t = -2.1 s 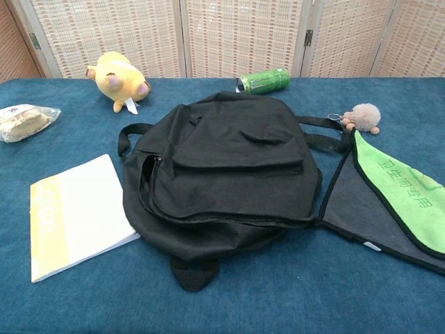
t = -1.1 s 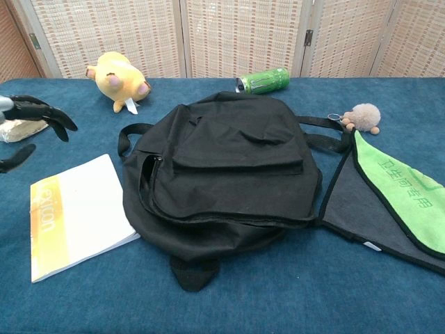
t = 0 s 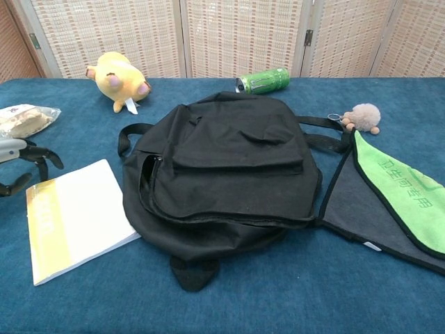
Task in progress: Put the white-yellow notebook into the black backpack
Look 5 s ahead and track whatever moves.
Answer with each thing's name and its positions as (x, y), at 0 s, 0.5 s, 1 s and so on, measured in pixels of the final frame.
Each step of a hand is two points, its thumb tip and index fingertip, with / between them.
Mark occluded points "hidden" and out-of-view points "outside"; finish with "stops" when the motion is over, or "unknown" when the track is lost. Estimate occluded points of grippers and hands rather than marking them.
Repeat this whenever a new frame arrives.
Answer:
white-yellow notebook: (78, 215) (78, 214) (78, 216) (78, 216) (78, 214) (78, 214) (78, 214) (78, 214) (81, 209) (93, 204) (106, 194)
left robot hand: (30, 175)/(44, 182) (54, 154)/(74, 158) (86, 168)/(104, 173) (48, 178)/(65, 184) (0, 174)/(31, 165) (26, 232)/(57, 189) (26, 230)/(54, 193) (29, 232)/(55, 198) (38, 230)/(60, 198) (54, 223)/(74, 195) (73, 209)/(88, 194)

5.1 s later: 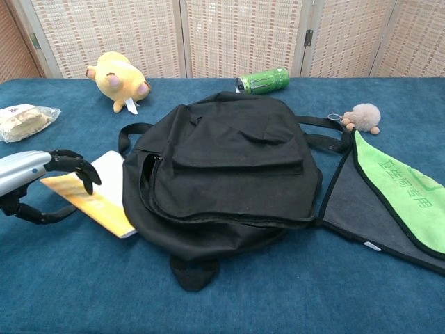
white-yellow notebook: (109, 192) (128, 182) (133, 176) (133, 168) (108, 150) (62, 137) (89, 148) (81, 145) (69, 141) (64, 137) (69, 135)
left robot hand: (76, 207)/(90, 193) (104, 198)/(117, 182) (112, 189)/(122, 175) (111, 168)/(115, 166) (86, 141)/(89, 136) (45, 114)/(49, 110) (64, 131)/(68, 127) (71, 131)/(77, 125) (57, 124)/(59, 116) (48, 121)/(48, 111) (49, 121)/(47, 109)

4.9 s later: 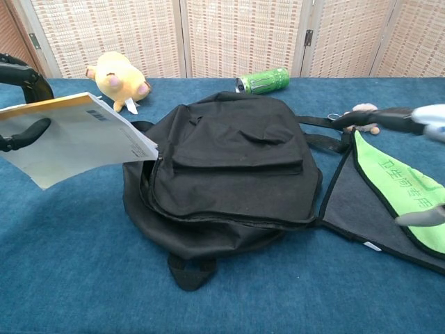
white-yellow notebook: (70, 135) (67, 135) (63, 134) (66, 133) (88, 137) (135, 144) (197, 141) (209, 159) (215, 165) (216, 150) (200, 156)
black backpack: (221, 177) (221, 177) (221, 176) (220, 176) (220, 175) (218, 171) (218, 164) (216, 158) (215, 152) (213, 148) (212, 148)
left robot hand: (49, 121)/(48, 109) (46, 121)/(44, 109) (41, 119)/(38, 107) (43, 119)/(39, 106) (62, 123)/(60, 111) (104, 131)/(105, 121) (168, 131)/(172, 119) (186, 149)/(193, 137) (203, 152)/(210, 141) (215, 140)/(221, 129) (203, 159)/(207, 149)
right robot hand: (396, 221)/(332, 125) (284, 232)/(229, 156) (266, 213)/(220, 149) (253, 189)/(221, 150) (236, 162)/(220, 137) (224, 104)/(219, 83) (220, 72)/(218, 52) (220, 62)/(220, 43) (219, 54)/(219, 37) (210, 45)/(211, 28) (207, 42)/(207, 27)

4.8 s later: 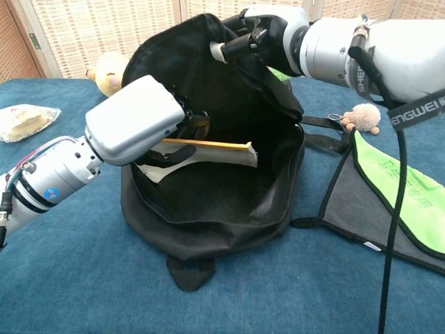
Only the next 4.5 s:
white-yellow notebook: (191, 150) (214, 165) (225, 166) (216, 151) (203, 139) (204, 138) (206, 147) (205, 146) (205, 147) hidden
black backpack: (213, 148) (212, 148) (210, 148) (208, 148) (205, 148) (205, 148) (207, 149) (210, 151) (211, 165) (215, 173)
left robot hand: (194, 148)/(197, 140) (217, 174)/(222, 163) (230, 180)/(235, 169) (222, 165)/(229, 154) (210, 151)/(216, 141) (208, 157)/(213, 137) (202, 188)/(214, 142) (181, 194)/(210, 148) (116, 152)/(126, 130) (53, 127)/(60, 110)
right robot hand: (211, 45)/(212, 29) (201, 37)/(198, 23) (191, 34)/(184, 24) (184, 37)/(175, 29) (179, 39)/(169, 30) (180, 35)/(170, 28) (191, 30)/(181, 24) (210, 31)/(202, 24) (213, 64)/(194, 56) (265, 101)/(240, 38)

